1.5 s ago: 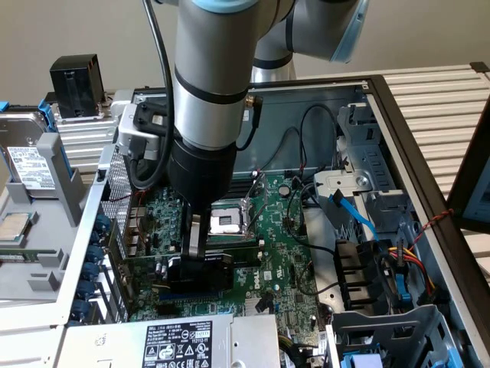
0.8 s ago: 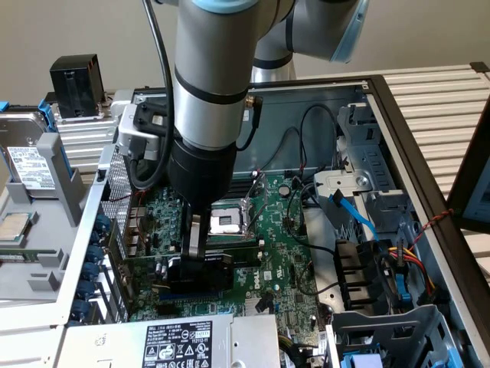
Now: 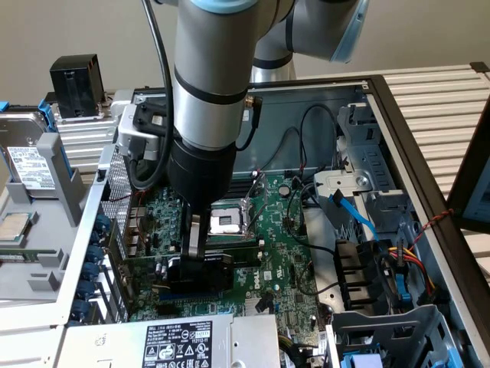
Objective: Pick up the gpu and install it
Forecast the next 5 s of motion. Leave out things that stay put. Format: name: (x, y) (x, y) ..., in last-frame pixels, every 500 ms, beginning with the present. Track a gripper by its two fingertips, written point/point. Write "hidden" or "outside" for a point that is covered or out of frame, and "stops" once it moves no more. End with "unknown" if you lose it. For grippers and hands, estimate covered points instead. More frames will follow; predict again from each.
black two-finger gripper: (192, 278)/(194, 264) (192, 279)/(194, 262) (191, 280)/(194, 261) (191, 280)/(194, 259) (190, 281)/(193, 258) (189, 281)/(193, 257) (188, 277)/(192, 253) (187, 273)/(190, 248) (185, 269)/(189, 244) (184, 263)/(188, 238) (181, 255)/(185, 229)

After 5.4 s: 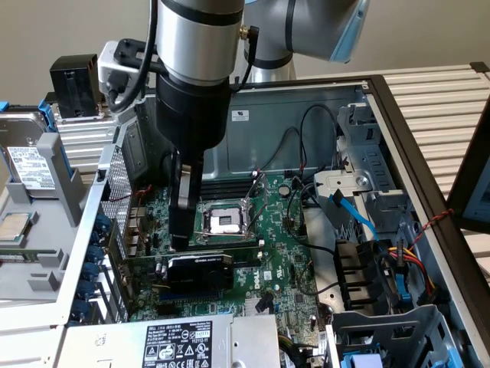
black two-finger gripper: (179, 248)/(184, 222) (179, 248)/(184, 222) (179, 248)/(184, 222) (179, 248)/(184, 223) (179, 247)/(183, 223) (178, 247)/(182, 224) (178, 242)/(181, 229) (180, 237)/(181, 234) (177, 237)/(178, 234) (172, 239)/(172, 236) (164, 241)/(165, 238)

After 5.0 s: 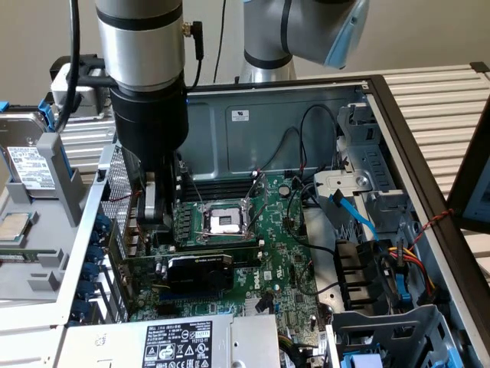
black two-finger gripper: (164, 241)/(165, 238) (164, 242)/(165, 239) (166, 243)/(166, 240) (168, 244)/(169, 241) (168, 246)/(169, 243) (168, 249)/(169, 246) (168, 252)/(169, 249) (169, 254)/(170, 251) stops

